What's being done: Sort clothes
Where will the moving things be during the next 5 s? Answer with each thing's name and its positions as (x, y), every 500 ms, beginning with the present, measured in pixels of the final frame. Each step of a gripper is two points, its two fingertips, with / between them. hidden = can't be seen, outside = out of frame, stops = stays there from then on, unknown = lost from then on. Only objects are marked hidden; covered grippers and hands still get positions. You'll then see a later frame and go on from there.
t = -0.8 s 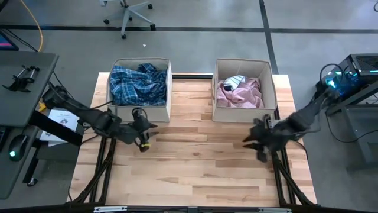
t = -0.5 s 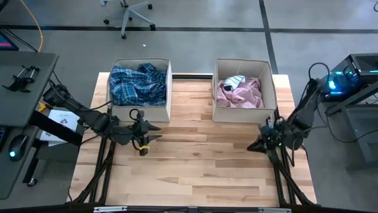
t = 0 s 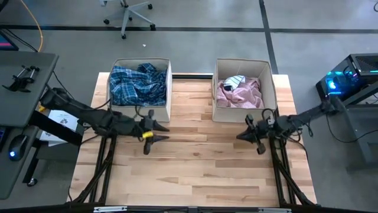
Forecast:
robot's left gripper: (169, 131)/(168, 137) (171, 117)/(170, 122) (152, 110)/(151, 115) (150, 123)/(149, 125) (150, 118)/(150, 118) stops

